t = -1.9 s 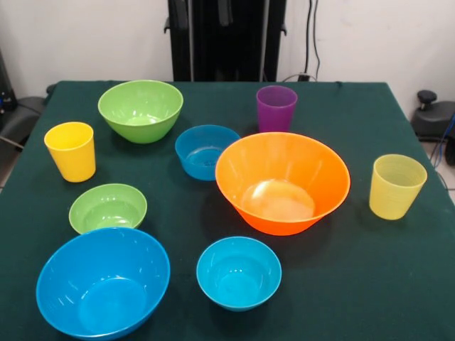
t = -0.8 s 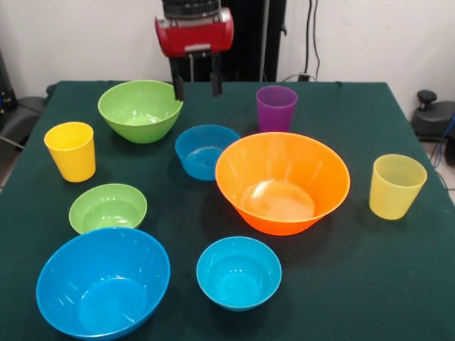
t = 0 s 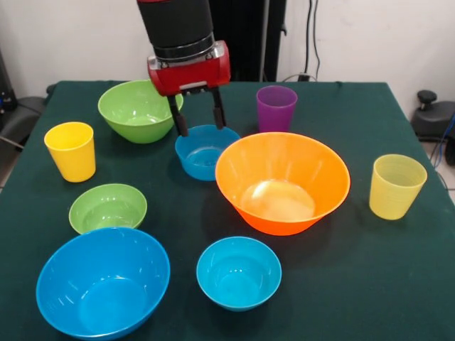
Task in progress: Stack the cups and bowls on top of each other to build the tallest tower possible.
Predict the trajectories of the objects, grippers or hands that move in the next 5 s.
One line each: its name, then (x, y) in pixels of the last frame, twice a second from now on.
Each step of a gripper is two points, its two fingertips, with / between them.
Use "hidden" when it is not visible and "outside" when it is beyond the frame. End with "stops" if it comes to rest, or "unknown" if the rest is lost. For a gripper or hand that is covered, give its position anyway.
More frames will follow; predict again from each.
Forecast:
gripper: (218, 124)/(190, 130) (216, 123)/(185, 129) (234, 164)/(204, 173) (246, 173)/(220, 188) (230, 164)/(204, 180) (212, 161)/(182, 177) (203, 168)/(172, 184) (202, 184)/(172, 200) (202, 194)/(173, 211) (189, 189)/(159, 204) (165, 172)/(132, 187)

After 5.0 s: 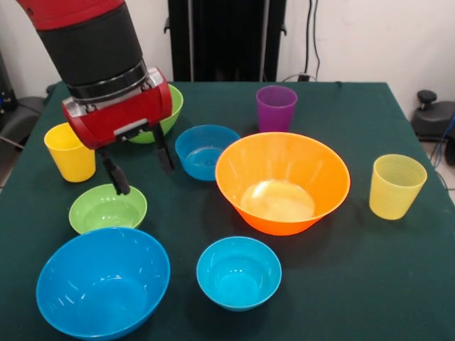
gripper: (169, 173)/(137, 188) (158, 178)/(124, 193) (160, 217)/(127, 231) (168, 246)/(135, 260) (168, 252)/(135, 265) (168, 251)/(135, 264) (171, 236)/(139, 249) (167, 231)/(136, 243) (170, 248)/(140, 259) (171, 249)/(141, 260) (184, 252)/(155, 263)

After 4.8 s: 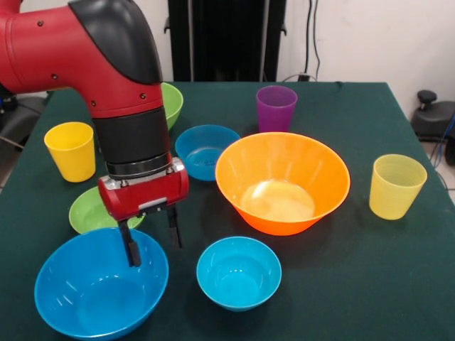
large blue bowl: (102, 283) (102, 283) (102, 283) (102, 283) (101, 284) (100, 285) (99, 286) (99, 286) (94, 279) (80, 259) (71, 253)
gripper: (178, 251)/(148, 261) (185, 250)/(156, 261) (180, 246)/(152, 257) (177, 247)/(148, 258) (171, 250)/(155, 256) (164, 255)/(164, 255) (164, 257)/(164, 257) (164, 257)/(164, 257) (160, 250)/(160, 250) (148, 229)/(148, 229) (140, 222)/(140, 222)

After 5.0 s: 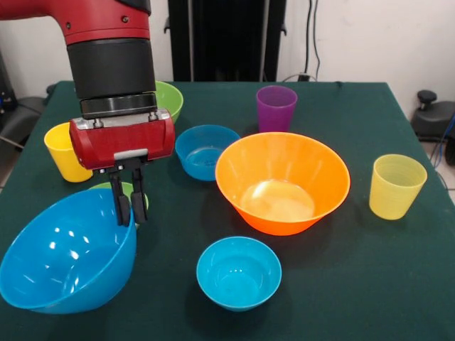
large blue bowl: (70, 252) (84, 231) (105, 209) (134, 185) (160, 165) (193, 148) (214, 130) (219, 120) (219, 115) (229, 109) (246, 111)
gripper: (141, 221)/(141, 221) (151, 205)/(151, 205) (186, 172)/(186, 172) (215, 149)/(215, 149) (241, 131)/(241, 131) (265, 122)/(265, 122) (278, 112)/(278, 112) (280, 104)/(280, 104) (277, 102)/(277, 102) (287, 98)/(287, 98) (313, 99)/(313, 99)

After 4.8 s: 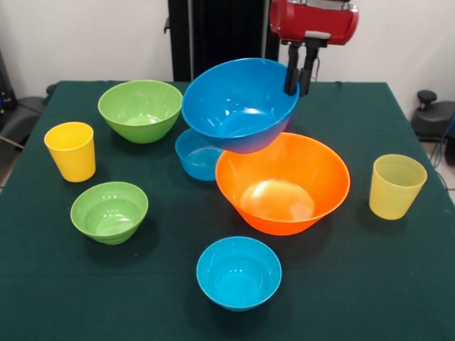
large blue bowl: (241, 105) (253, 121) (258, 137) (247, 147) (243, 149) (247, 148) (252, 150) (261, 154) (262, 157) (263, 159) (267, 158)
gripper: (303, 95)/(303, 95) (322, 106)/(322, 106) (317, 132)/(317, 132) (303, 146)/(303, 146) (296, 148)/(296, 148) (302, 146)/(302, 146) (307, 149)/(307, 149) (319, 154)/(319, 154) (318, 158)/(318, 158) stops

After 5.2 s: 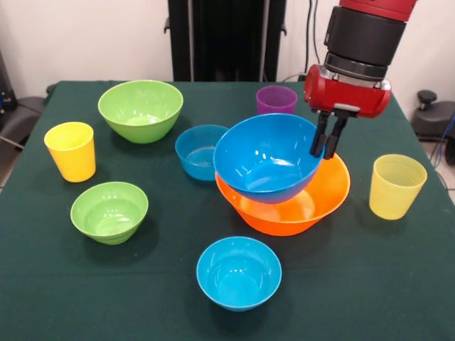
large blue bowl: (269, 158) (275, 160) (286, 178) (282, 182) stops
gripper: (325, 158)/(325, 158) (331, 156)/(329, 156) (340, 157)/(313, 152) (338, 157)/(311, 152) (330, 148)/(299, 142) (290, 118)/(253, 110) (260, 118)/(222, 111) (244, 140)/(209, 135) (239, 145)/(207, 141) (232, 123)/(199, 120) (247, 113)/(213, 111)

